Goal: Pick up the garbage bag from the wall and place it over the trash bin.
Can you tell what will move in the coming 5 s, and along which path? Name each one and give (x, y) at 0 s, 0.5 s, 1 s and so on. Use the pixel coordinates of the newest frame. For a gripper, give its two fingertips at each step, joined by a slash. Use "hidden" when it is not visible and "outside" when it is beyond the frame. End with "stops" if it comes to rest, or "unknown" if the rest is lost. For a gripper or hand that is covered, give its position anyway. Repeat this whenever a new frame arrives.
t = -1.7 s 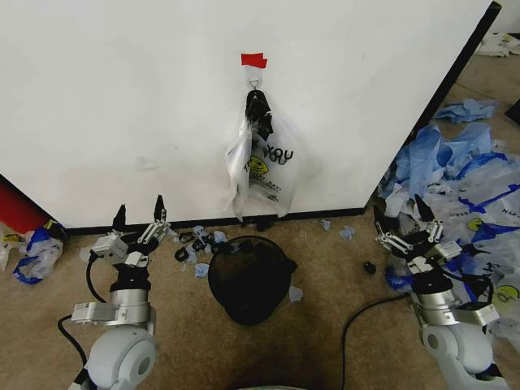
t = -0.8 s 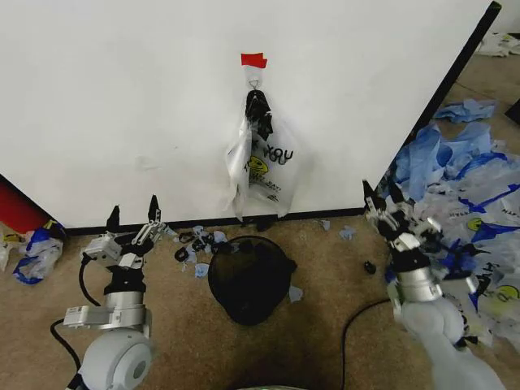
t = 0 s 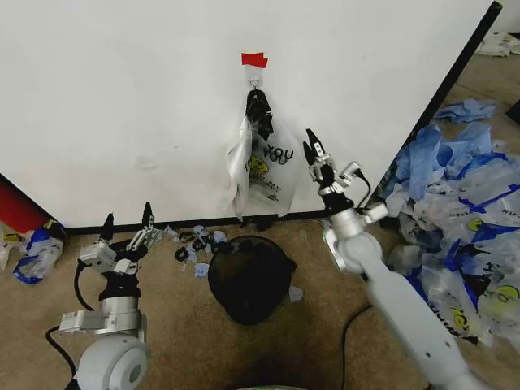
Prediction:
translucent plastic bag with blue handles: (265, 164) (265, 164) (265, 164) (265, 164) (265, 164) (265, 164) (265, 164) (266, 166) (267, 169) (269, 173) (271, 176)
robot's left gripper: (111, 214)/(146, 204) (112, 217)/(146, 206) (109, 220)/(144, 210) (108, 225)/(143, 215) (111, 231)/(146, 220) (110, 235)/(146, 224) (112, 235)/(148, 225) (113, 230)/(149, 220) (115, 228)/(152, 219) stops
robot's right gripper: (307, 141)/(313, 132) (281, 140)/(286, 130) (270, 141)/(275, 130) (261, 133)/(267, 121) (265, 128)/(270, 118) (263, 122)/(266, 117) (268, 125)/(268, 125) (277, 135)/(277, 135) (283, 166)/(283, 166) (279, 190)/(279, 190) (278, 218)/(278, 218)

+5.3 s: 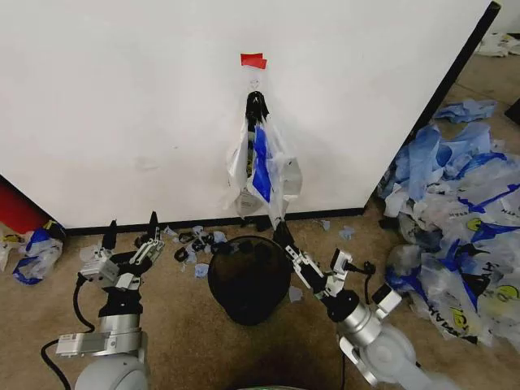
translucent plastic bag with blue handles: (273, 177) (276, 187) (279, 196) (281, 203) (281, 207) (282, 211) (275, 199) (269, 186) (262, 184) stops
robot's left gripper: (115, 222)/(152, 214) (115, 219)/(152, 211) (115, 218)/(152, 210) (117, 218)/(153, 210) (119, 218)/(155, 211) (119, 219)/(154, 211) (124, 221)/(159, 214) (145, 204)/(176, 200) (198, 183)/(223, 182) (219, 190)/(238, 188) (228, 188)/(245, 189)
robot's right gripper: (279, 236)/(279, 236) (280, 258)/(280, 258) (279, 281)/(279, 281) (283, 300)/(283, 301) (287, 311)/(287, 311) (290, 315)/(290, 316) (286, 281)/(286, 281) (283, 235)/(283, 235) (270, 242)/(270, 242) (268, 247)/(268, 247) (265, 251)/(265, 252)

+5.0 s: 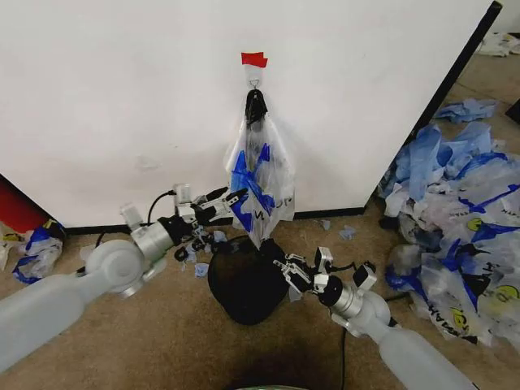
translucent plastic bag with blue handles: (261, 185) (259, 186) (260, 186) (261, 186) (262, 186) (263, 189) (262, 190) (258, 189) (248, 189) (242, 190) (240, 191)
robot's left gripper: (228, 188)/(245, 189) (227, 182)/(243, 183) (237, 187)/(250, 189) (245, 188)/(252, 189) (248, 189)/(248, 189) (243, 186)/(244, 186) (239, 177)/(240, 177) (233, 175)/(233, 175) (212, 179)/(212, 179) (201, 181)/(201, 181) (203, 183)/(203, 183)
robot's right gripper: (265, 251)/(265, 252) (264, 256)/(264, 256) (265, 256)/(265, 256) (266, 255)/(266, 255) (265, 255)/(265, 256) (267, 256)/(267, 256) (295, 238)/(293, 250) (323, 160)/(316, 169) (269, 180)/(253, 187) (252, 176)/(237, 182) (245, 186)/(234, 191)

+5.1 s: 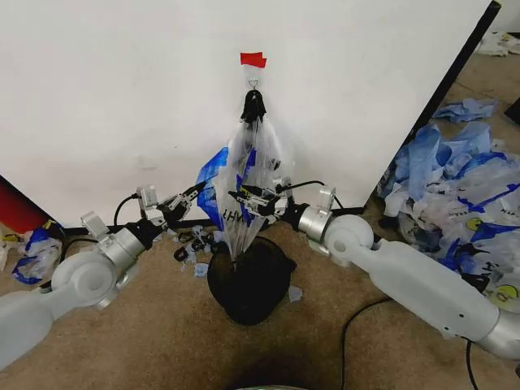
translucent plastic bag with blue handles: (240, 191) (236, 191) (237, 192) (242, 189) (249, 189) (251, 199) (249, 217) (247, 234) (243, 232) (238, 230) (236, 237)
robot's left gripper: (204, 183)/(204, 183) (202, 186)/(202, 186) (201, 186)/(201, 186) (201, 187)/(201, 187) (197, 186)/(197, 186) (207, 203)/(207, 203) (215, 222)/(216, 222) (214, 215)/(214, 215) (207, 173)/(208, 173) (183, 190)/(183, 190) (186, 211)/(186, 211)
robot's right gripper: (244, 186)/(233, 191) (232, 190)/(231, 190) (237, 191)/(237, 191) (258, 169)/(258, 169) (298, 165)/(298, 165) (292, 208)/(292, 208) (283, 235)/(283, 236) (283, 224)/(283, 224) (291, 186)/(291, 186) (291, 183)/(291, 183) (282, 213)/(282, 213)

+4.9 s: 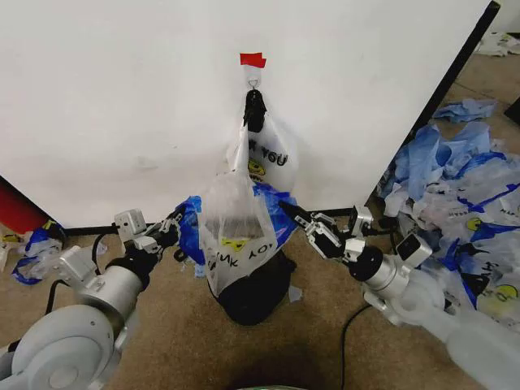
translucent plastic bag with blue handles: (236, 233) (236, 252) (248, 263) (249, 268) (250, 272) (251, 275) (249, 282) (250, 288) stops
robot's left gripper: (185, 208)/(185, 208) (192, 227)/(193, 227) (194, 253)/(195, 253) (190, 274)/(191, 274) (189, 281)/(189, 281) (187, 285)/(187, 285) (178, 305)/(178, 305) (182, 312)/(182, 312) (188, 329)/(189, 329) (192, 318)/(192, 318) (189, 299)/(189, 299)
robot's right gripper: (285, 206)/(285, 206) (278, 227)/(278, 227) (300, 242)/(300, 243) (303, 263)/(303, 264) (311, 257)/(311, 257) (316, 255)/(316, 256) (316, 276)/(316, 276) (315, 284)/(315, 284) (315, 292)/(315, 292) (310, 280)/(310, 280) (306, 269)/(306, 269)

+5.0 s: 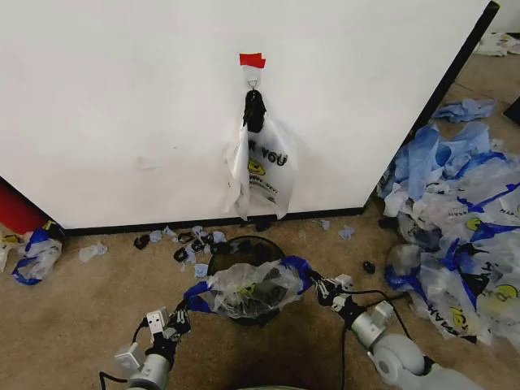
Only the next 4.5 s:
robot's left gripper: (189, 299)/(189, 299) (192, 303)/(192, 303) (192, 302)/(192, 302) (194, 307)/(194, 307) (193, 308)/(193, 308) (193, 304)/(197, 303) (181, 304)/(200, 300) (167, 312)/(197, 308) (176, 233)/(205, 233) (198, 217)/(223, 221)
robot's right gripper: (306, 269)/(306, 269) (295, 272)/(295, 272) (292, 271)/(292, 271) (291, 273)/(291, 273) (291, 271)/(290, 271) (294, 270)/(290, 272) (318, 260)/(304, 269) (321, 244)/(302, 261) (342, 199)/(321, 211) (384, 202)/(359, 211)

